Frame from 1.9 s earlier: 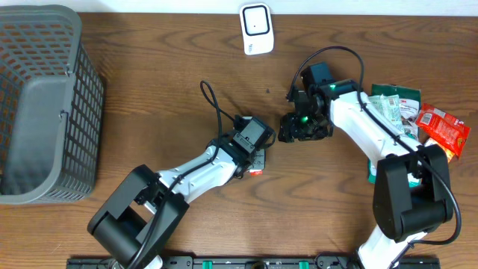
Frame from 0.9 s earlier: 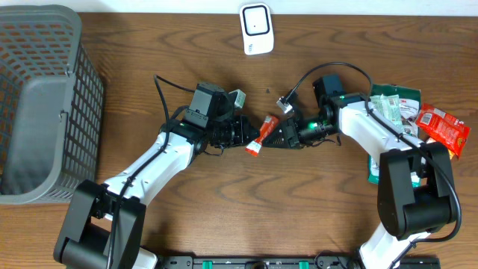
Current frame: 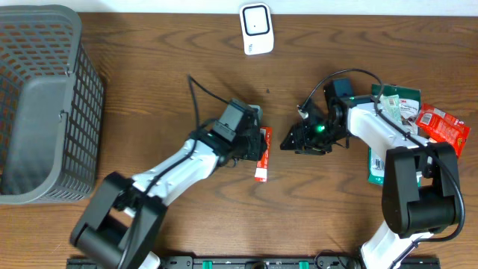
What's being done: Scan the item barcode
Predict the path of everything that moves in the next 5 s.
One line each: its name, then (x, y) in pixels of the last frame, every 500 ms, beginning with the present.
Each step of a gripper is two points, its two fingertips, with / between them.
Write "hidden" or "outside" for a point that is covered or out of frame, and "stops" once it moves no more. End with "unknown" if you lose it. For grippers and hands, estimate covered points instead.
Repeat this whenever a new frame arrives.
red coffee stick sachet: (263, 154) (263, 154) (262, 147) (260, 136) (257, 125) (260, 123) (263, 123) (265, 124) (273, 129) (268, 129) (258, 119)
robot's left gripper: (254, 145)/(266, 147) (255, 148)/(267, 151) (260, 156)/(267, 158) (262, 156)/(263, 156) (254, 123)/(255, 123) (258, 125)/(259, 125) (261, 123)/(262, 123) (259, 124)/(260, 123) (226, 120)/(243, 118) (236, 124)/(251, 125) (253, 124)/(262, 127)
robot's right gripper: (282, 148)/(295, 151) (288, 146)/(301, 150) (288, 146)/(301, 150) (288, 146)/(300, 150) (269, 145)/(273, 146) (262, 142)/(262, 142) (259, 146)/(260, 146) (259, 144)/(259, 144) (284, 153)/(284, 153) (267, 152)/(267, 152) (257, 144)/(257, 144)

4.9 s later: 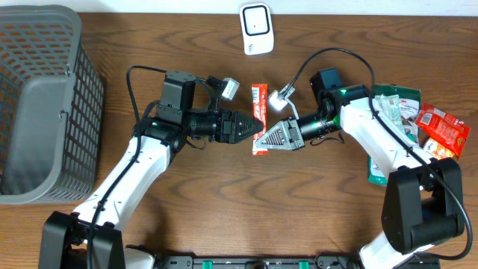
red coffee stick sachet: (259, 119) (252, 123) (252, 122) (253, 115) (253, 108) (253, 105) (253, 105) (253, 107) (278, 98) (324, 61) (329, 20)
robot's left gripper: (252, 124)/(262, 127) (257, 121)/(260, 123) (258, 121)/(259, 122) (261, 112)/(261, 113) (259, 105)/(260, 104) (260, 101)/(261, 101) (261, 101)/(261, 101) (254, 99)/(265, 98) (215, 101)/(228, 96) (183, 117)/(203, 110) (158, 109)/(187, 101)
robot's right gripper: (258, 144)/(258, 144) (251, 148)/(251, 148) (251, 147)/(251, 147) (255, 142)/(254, 139) (265, 131)/(263, 129) (264, 129)/(263, 127) (259, 132)/(259, 131) (259, 134)/(259, 134) (278, 126)/(278, 126) (330, 91)/(330, 91) (337, 62)/(337, 62)

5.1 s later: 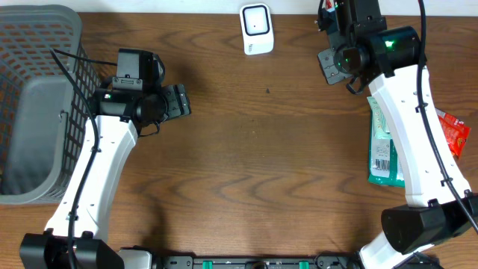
red coffee stick sachet: (330, 15) (307, 12) hidden hidden hidden hidden (351, 16) hidden (356, 135) stops
robot's right gripper: (336, 61)/(336, 61) (325, 52)/(325, 52) (308, 26)/(308, 26) (290, 38)/(290, 38) (286, 40)/(286, 40) (283, 43)/(283, 43) (343, 53)/(343, 53) (375, 132)/(375, 132) (354, 143)/(388, 146) (354, 137)/(390, 139) (354, 137)/(390, 139)

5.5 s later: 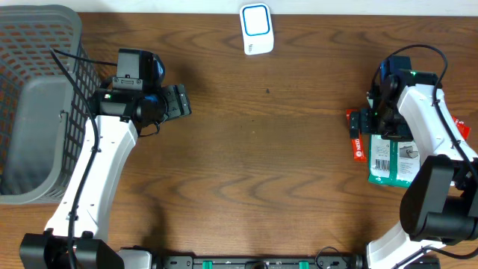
robot's right gripper: (354, 137)/(390, 139) (371, 116)/(416, 119) (399, 129)/(454, 135) (411, 165)/(472, 169) (402, 167)/(460, 170) (391, 146)/(444, 146) (371, 144)/(418, 143) (345, 152)/(384, 151) stops

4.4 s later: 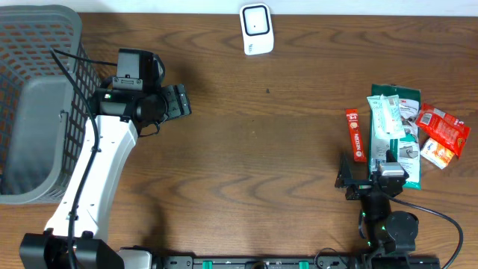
robot's left gripper: (157, 109)/(187, 101) (157, 109)/(187, 101) (157, 109)/(187, 101) (125, 106)/(163, 101) (88, 190)/(130, 190) (86, 201)/(127, 201) (71, 150)/(115, 155) (105, 141)/(140, 142) (124, 149)/(155, 146) (126, 154)/(159, 152) (126, 153)/(160, 153)

